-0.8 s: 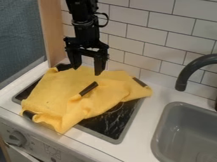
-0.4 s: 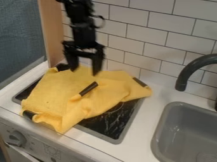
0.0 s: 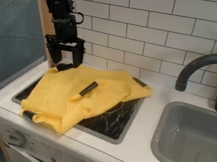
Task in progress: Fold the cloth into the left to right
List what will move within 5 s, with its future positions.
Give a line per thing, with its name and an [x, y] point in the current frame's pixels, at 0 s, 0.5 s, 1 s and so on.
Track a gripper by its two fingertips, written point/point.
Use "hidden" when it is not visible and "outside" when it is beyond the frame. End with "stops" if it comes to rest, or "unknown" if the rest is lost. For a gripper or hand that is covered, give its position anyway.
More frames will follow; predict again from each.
yellow cloth with black tabs: [79, 93] [79, 93] [79, 93] [79, 93] [78, 93] [77, 91] [77, 90] [79, 88] [84, 96] [85, 99] [85, 100]
black robot gripper: [56, 63]/[76, 68] [50, 63]/[69, 67] [45, 64]/[64, 69] [48, 71]/[61, 74] [52, 73]/[57, 76] [52, 69]/[56, 72] [52, 65]/[56, 68] [60, 63]/[64, 66] [73, 78]/[77, 81] [78, 88]/[84, 93] [78, 94]/[91, 101]

